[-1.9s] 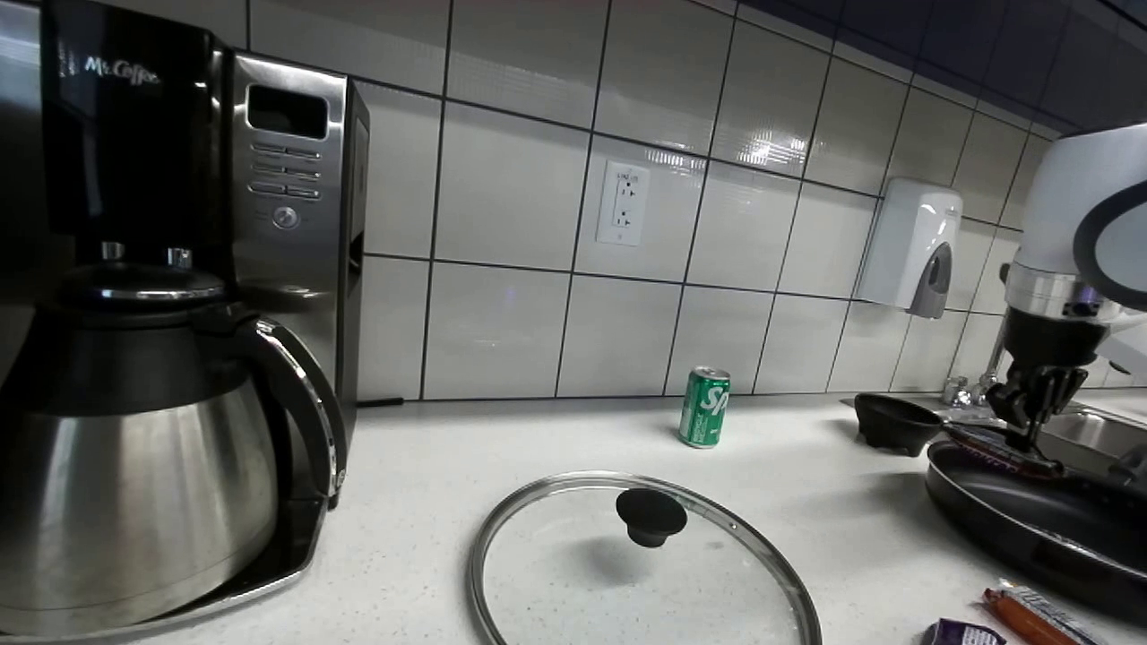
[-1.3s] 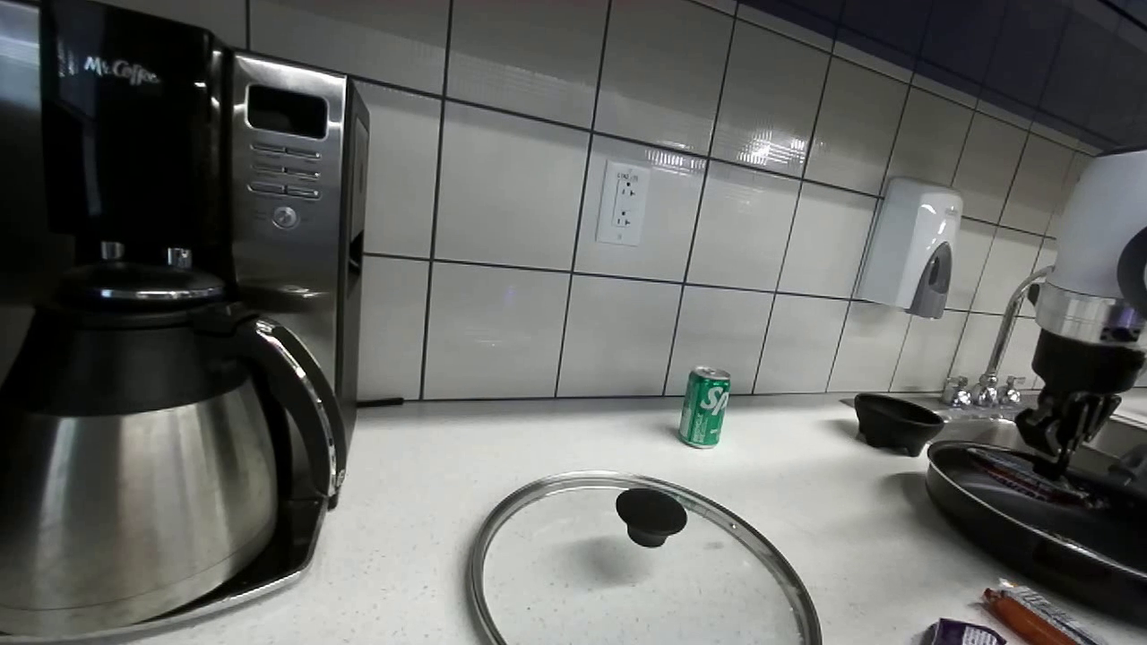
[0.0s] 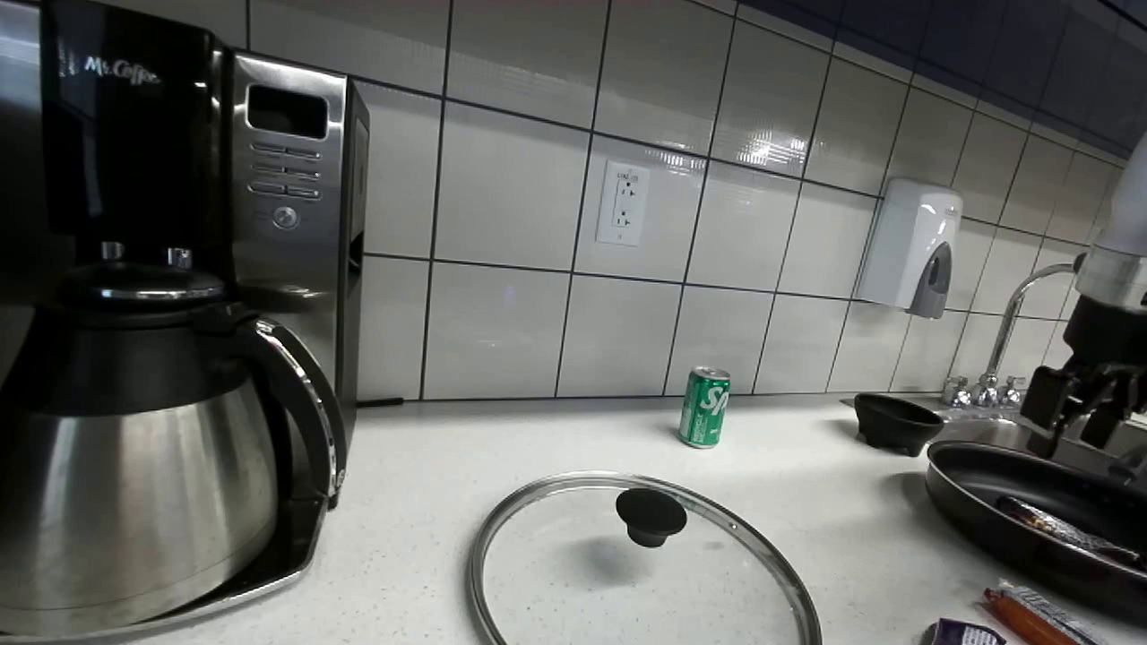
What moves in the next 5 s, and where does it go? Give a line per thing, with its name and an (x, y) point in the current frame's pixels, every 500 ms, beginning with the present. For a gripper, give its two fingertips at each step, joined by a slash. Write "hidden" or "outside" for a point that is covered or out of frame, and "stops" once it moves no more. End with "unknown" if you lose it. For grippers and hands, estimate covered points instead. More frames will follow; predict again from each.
gripper: (1088, 444)/(1043, 455) (1038, 433)/(978, 434) (1042, 465)/(988, 463) (1059, 508)/(1007, 511) (1063, 559)/(1017, 578) (1044, 587)/(1002, 613) (1044, 587)/(1005, 615) (1044, 587)/(1005, 616) (1069, 601)/(1032, 634) (1083, 609)/outside (1070, 603)/(1040, 643)

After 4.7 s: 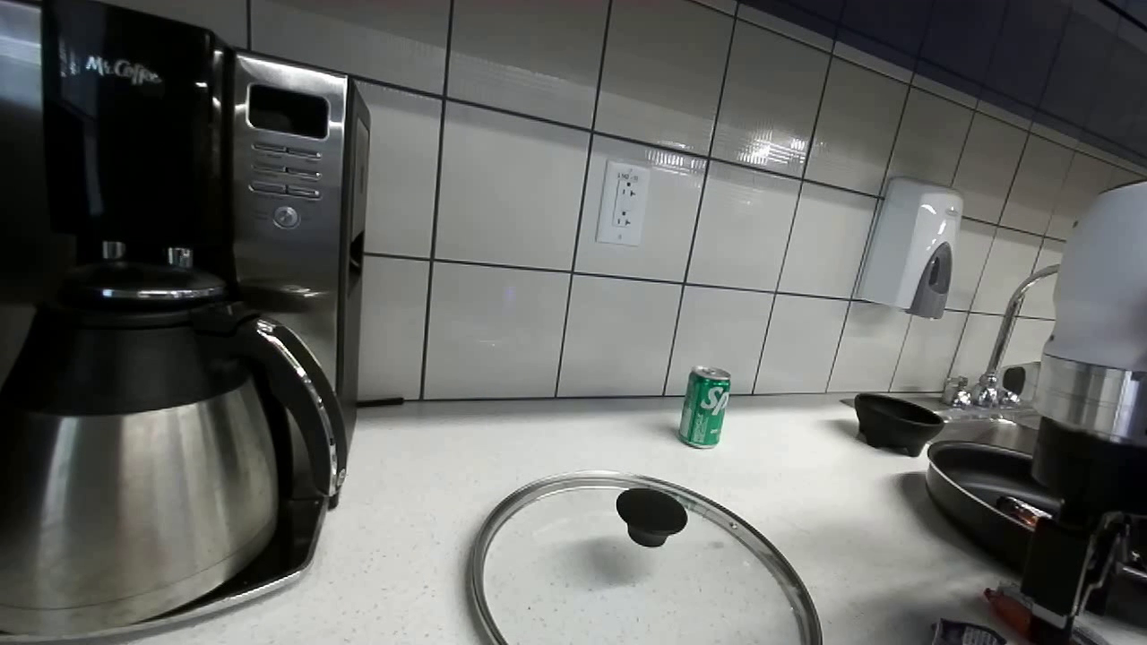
orange snack bar: (1043, 624) (1043, 624) (1043, 624) (1040, 625) (1041, 610) (1069, 574) (1115, 527) (1139, 499) (1139, 492) (1128, 496) (1107, 511)
gripper: (1077, 605)/outside (1072, 608)/outside (1086, 622)/outside (1074, 636)/outside (1062, 619)/(1048, 636) (1047, 551)/(1035, 568) (1129, 516)/(1135, 533) outside outside (1139, 481)/(1137, 493) (1095, 487)/(1093, 500)

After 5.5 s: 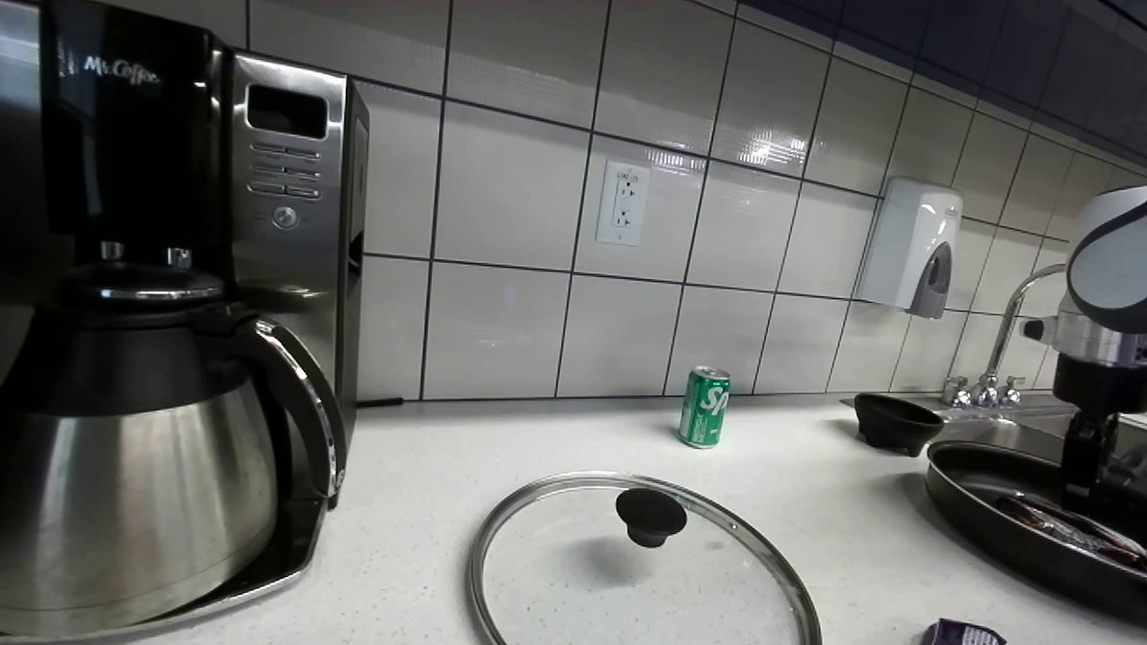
gripper: (1083, 494)/(1078, 513) (1091, 462)/(1076, 489) (1077, 450)/(1061, 474) (1059, 495)/(1024, 509) (1057, 502)/(1020, 516) (1052, 505)/(1010, 515) (1014, 528)/(942, 520) (1026, 563)/(929, 549) (1026, 563)/(929, 549) (1056, 601)/(937, 583) (1047, 629)/(914, 599)

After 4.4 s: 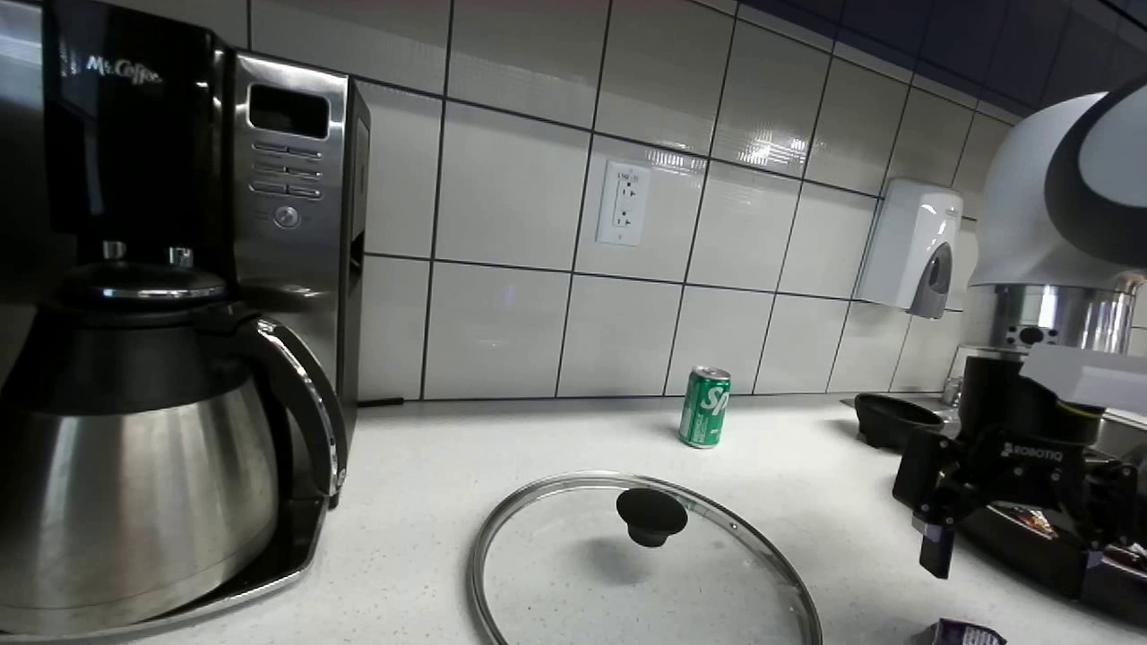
purple snack packet: (966, 641) (966, 641) (966, 641) (966, 641) (967, 641) (971, 641) (986, 600) (1027, 559) (1076, 519) (1120, 481) (1088, 468)
gripper: (1050, 588)/(937, 573) (1053, 627)/(920, 599) outside/(905, 621) outside outside outside (966, 590)/(943, 584) (1018, 514)/(996, 507) (1087, 493)/(1064, 485) (1129, 485)/(1107, 477) (1104, 468)/(1084, 461)

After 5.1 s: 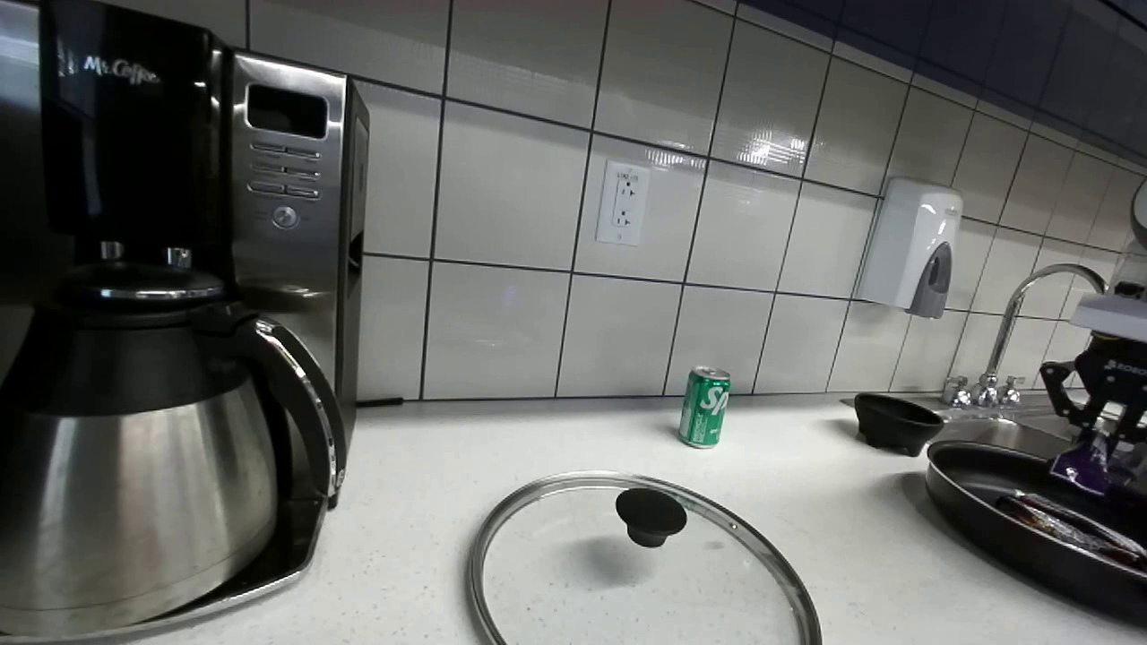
purple snack packet: (1084, 466) (1046, 471) (1016, 481) (989, 491) stops
gripper: (1097, 465)/(1078, 459) (1058, 470)/(1040, 464) (1017, 479)/(1001, 474) (1030, 462)/(972, 444) (1039, 430)/(948, 405) (1007, 418)/(922, 396) (933, 411)/(855, 395) (918, 416)/(841, 401) (878, 399)/(805, 385) (765, 382)/(696, 369) (697, 400)/(627, 390)

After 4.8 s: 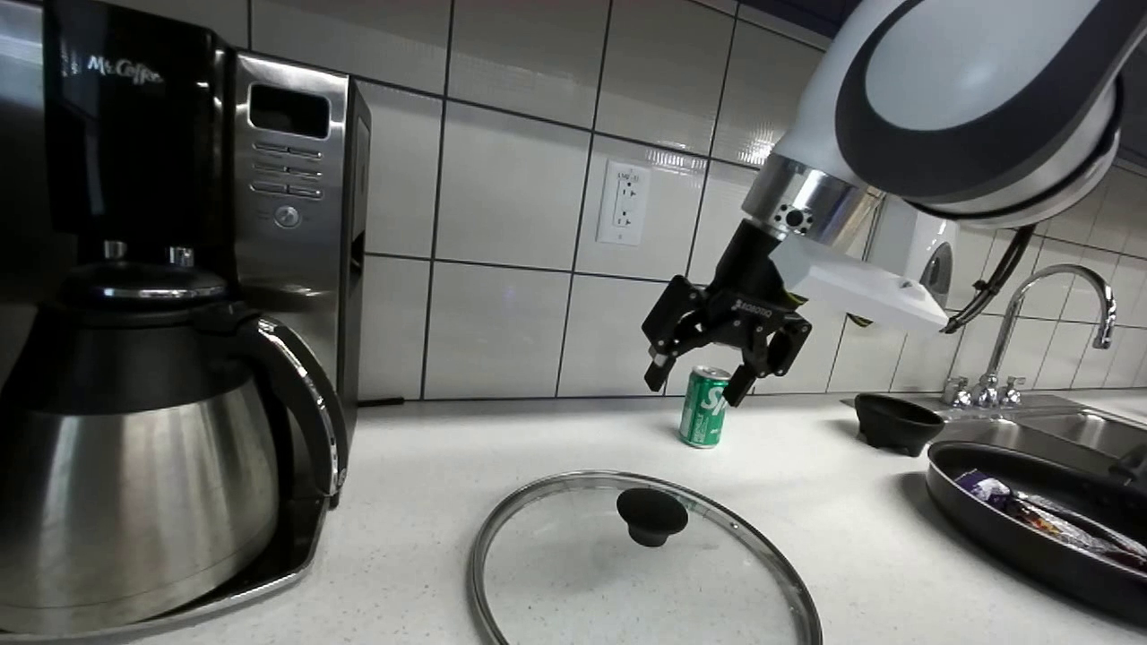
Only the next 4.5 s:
gripper: (724, 397)/(654, 386) (654, 396)/(581, 388) (640, 429)/(562, 427) (673, 455)/(598, 460) (680, 473)/(604, 483) (684, 507)/(608, 524) stops

